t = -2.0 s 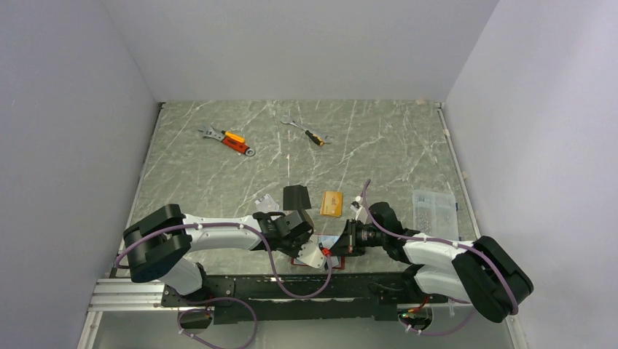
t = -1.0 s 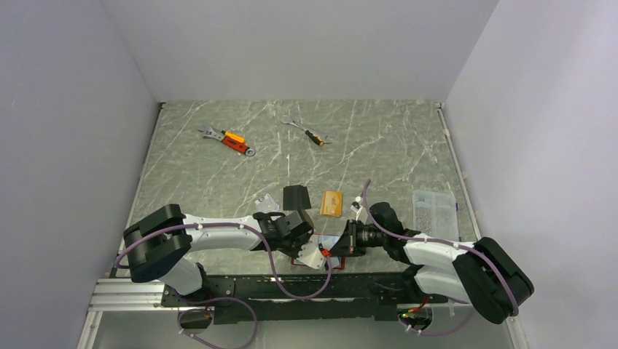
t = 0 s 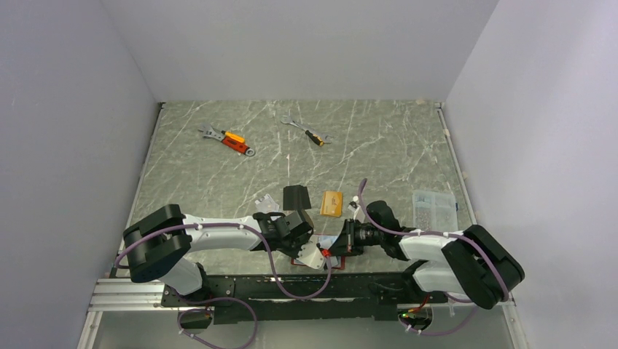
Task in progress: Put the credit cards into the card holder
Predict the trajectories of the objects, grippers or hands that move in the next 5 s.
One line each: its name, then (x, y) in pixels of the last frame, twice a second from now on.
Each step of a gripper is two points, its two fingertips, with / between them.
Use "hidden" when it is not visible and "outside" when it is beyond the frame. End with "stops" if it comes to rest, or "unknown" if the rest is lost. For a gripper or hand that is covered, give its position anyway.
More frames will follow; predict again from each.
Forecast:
silver credit card with black stripe: (328, 243) (324, 244) (321, 244) (321, 246) (319, 247) (315, 248) stops
robot's left gripper: (292, 241)/(292, 241) (292, 241)/(292, 241) (291, 243)/(291, 243) (293, 254)/(293, 254) (293, 255)/(293, 255) (288, 251)/(288, 251) (284, 247)/(284, 247) (291, 247)/(291, 247) stops
robot's right gripper: (327, 252)/(327, 252) (324, 248)/(324, 248) (322, 245)/(322, 246) (322, 245)/(322, 245) (316, 248)/(318, 248) (317, 246)/(329, 249) (310, 249)/(329, 251) (308, 252)/(328, 253) (318, 244)/(328, 245) (328, 247)/(328, 247) (319, 248)/(320, 248)

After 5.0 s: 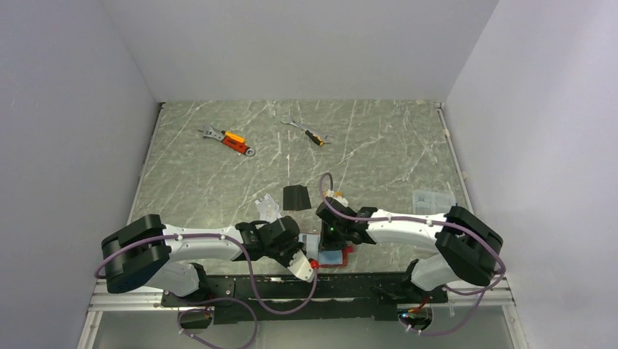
red card holder: (322, 250) (321, 250) (321, 250) (323, 248) (324, 246) (323, 239) (307, 237) (295, 232) (298, 230) (309, 241) (316, 248)
silver credit card with black stripe: (311, 247) (310, 247) (311, 247) (313, 245) (314, 243) (313, 239) (296, 241) (286, 237) (288, 234) hidden hidden
robot's left gripper: (295, 249)/(295, 249) (291, 249)/(291, 249) (287, 249)/(287, 249) (292, 248)/(292, 248) (297, 246)/(297, 246) (291, 243)/(291, 243) (278, 204)/(278, 204) (283, 223)/(283, 223) (286, 235)/(286, 235) (298, 246)/(298, 246) (302, 249)/(302, 249)
robot's right gripper: (319, 248)/(319, 248) (316, 239)/(331, 241) (340, 256)/(359, 262) (329, 250)/(343, 258) (331, 245)/(340, 252) (338, 245)/(338, 246) (314, 245)/(315, 244) (310, 235)/(311, 235) (310, 233)/(310, 232) (310, 249)/(311, 249) (314, 258)/(316, 259)

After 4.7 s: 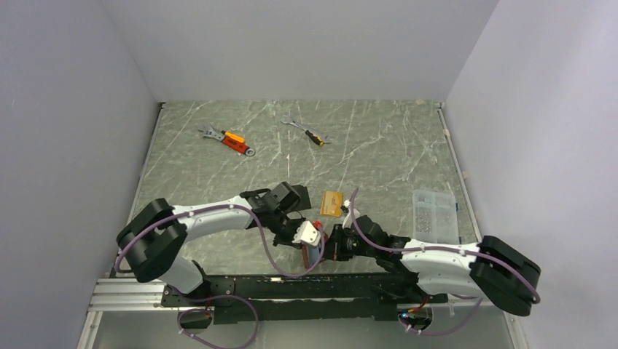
robot's left gripper: (301, 249)/(301, 249) (304, 248)/(304, 248) (309, 255)/(309, 255) stops
robot's right gripper: (316, 253)/(316, 253) (312, 255)/(320, 256) (325, 252)/(334, 253) (337, 245)/(346, 247) (336, 236)/(343, 237) (334, 235)/(345, 237) (337, 241)/(340, 241) (340, 240)/(341, 240) (340, 242)/(341, 242) (340, 241)/(341, 241) (330, 243)/(330, 243)

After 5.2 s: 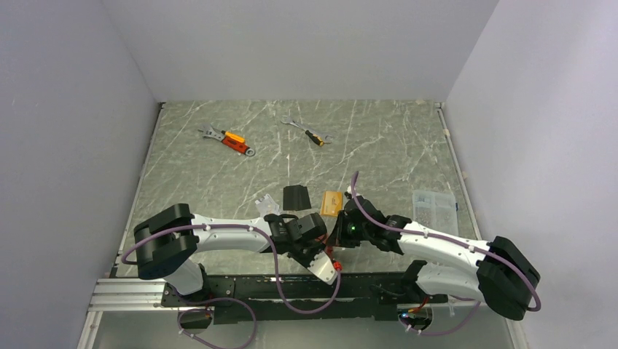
robot's left gripper: (312, 255)/(312, 255) (310, 255)/(310, 255) (304, 259)/(304, 259) stops
robot's right gripper: (327, 242)/(327, 242) (322, 245)/(322, 245) (319, 246)/(319, 246) (318, 246)/(319, 246) (317, 246)/(317, 246) (317, 247)/(317, 247) (317, 249)/(317, 249) (312, 250)/(315, 249) stops

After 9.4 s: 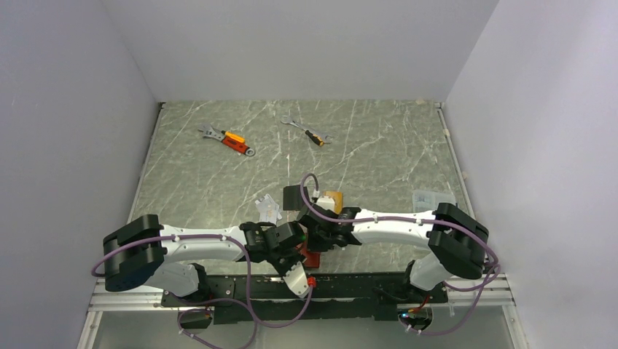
red card holder: (308, 251) (308, 251) (308, 251) (308, 251) (308, 251) (315, 245) (321, 240) stops
robot's left gripper: (294, 259)/(294, 259) (294, 259)/(294, 259) (294, 258)/(294, 258) (294, 257)/(294, 257) (289, 254)/(289, 254) (276, 202)/(269, 231) (221, 170)/(237, 196) (191, 160)/(217, 172) (201, 181)/(225, 189) (200, 166)/(224, 174) (204, 167)/(229, 176)
robot's right gripper: (308, 249)/(308, 249) (310, 252)/(311, 252) (309, 251)/(309, 251) (309, 252)/(309, 252) (309, 253)/(309, 253) (310, 245)/(310, 246) (308, 225)/(326, 226) (329, 158)/(356, 163) (410, 192)/(435, 205) (416, 173)/(439, 188) (403, 172)/(429, 182)

